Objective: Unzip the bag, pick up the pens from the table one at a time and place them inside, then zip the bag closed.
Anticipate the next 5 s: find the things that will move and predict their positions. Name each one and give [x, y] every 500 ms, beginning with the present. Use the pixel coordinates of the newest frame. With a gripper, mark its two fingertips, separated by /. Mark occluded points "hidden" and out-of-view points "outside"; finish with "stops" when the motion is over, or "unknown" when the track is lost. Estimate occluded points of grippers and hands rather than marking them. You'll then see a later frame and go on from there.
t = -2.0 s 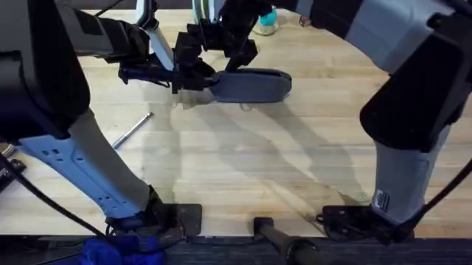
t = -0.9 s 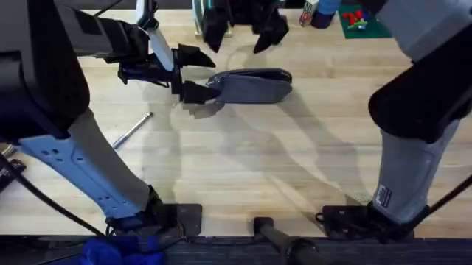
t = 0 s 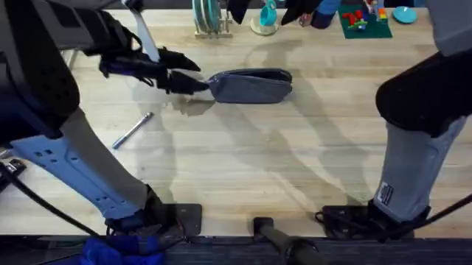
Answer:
robot's left gripper: [200, 69]/[208, 82] [183, 58]/[192, 69] [152, 31]/[173, 56] [142, 34]/[169, 60] [146, 41]/[176, 64] [150, 48]/[180, 70] stops
robot's right gripper: [242, 18]/[282, 20] [248, 25]/[289, 24] outside [284, 28]/[333, 21] [292, 46]/[340, 36] [303, 66]/[346, 56] [322, 65]/[322, 65] [319, 58]/[319, 58] [314, 51]/[314, 51] [292, 56]/[292, 56] [281, 68]/[281, 68]

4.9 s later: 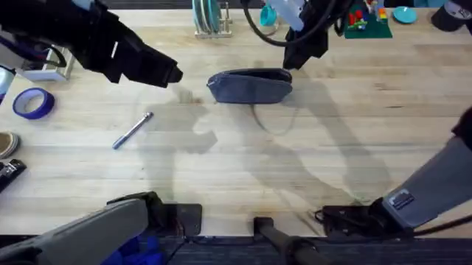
robot's right gripper: [283, 65]/[283, 65] [275, 75]/[275, 75] [272, 83]/[272, 83] [271, 95]/[272, 72] [270, 96]/[272, 72] [270, 96]/[272, 72] [274, 92]/[275, 66] [283, 75]/[288, 41] [293, 60]/[308, 19] [308, 69]/[332, 33] [320, 71]/[355, 43]

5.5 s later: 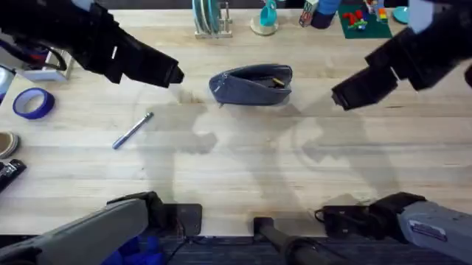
robot's left gripper: [150, 53]/[180, 72] [149, 57]/[180, 75] [128, 63]/[165, 80] [106, 71]/[148, 85] [99, 89]/[141, 104] [109, 95]/[145, 112] [105, 97]/[139, 114] [120, 104]/[148, 119] [120, 102]/[148, 117] [113, 101]/[142, 116] [119, 113]/[146, 127]

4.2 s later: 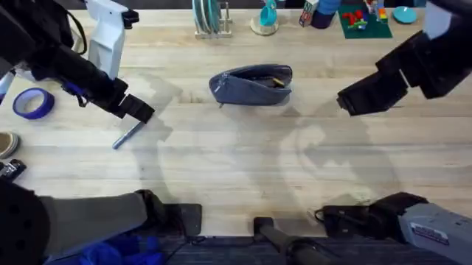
silver-blue pen: [133, 130] [133, 130] [133, 130] [133, 130] [133, 130] [135, 132] [136, 132] [136, 125] [137, 116] [144, 97] [151, 79]
robot's left gripper: [119, 100]/[147, 115] [112, 108]/[141, 122] [122, 115]/[147, 129] [123, 117]/[148, 130] [130, 122]/[148, 132] [140, 127]/[140, 128] [140, 127]/[141, 127] [143, 126]/[143, 126] [141, 111]/[142, 111] [132, 86]/[132, 86] [150, 67]/[150, 67]

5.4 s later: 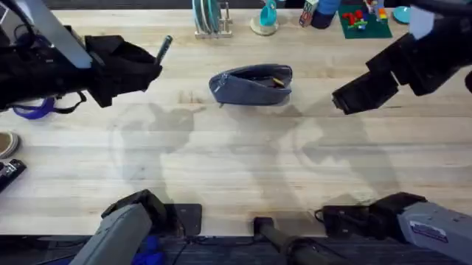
silver-blue pen: [156, 64] [178, 33] hidden hidden hidden [265, 51] [265, 65] [263, 71] hidden hidden hidden
robot's left gripper: [158, 61]/[158, 61] [182, 50]/[182, 50] [194, 1]/[194, 1] outside [262, 25]/[262, 25] [268, 50]/[268, 50] [269, 64]/[269, 64] [267, 72]/[267, 72] [267, 72]/[267, 72] [265, 66]/[269, 78] [263, 59]/[272, 87]

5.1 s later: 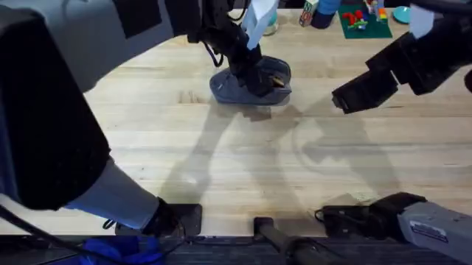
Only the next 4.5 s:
robot's left gripper: [263, 59]/[272, 87] [267, 62]/[274, 83] [269, 39]/[279, 73] [270, 35]/[280, 70] [268, 37]/[278, 72] [239, 45]/[255, 76] [198, 39]/[215, 69] [167, 33]/[182, 70] [173, 46]/[180, 76] [183, 64]/[186, 90]

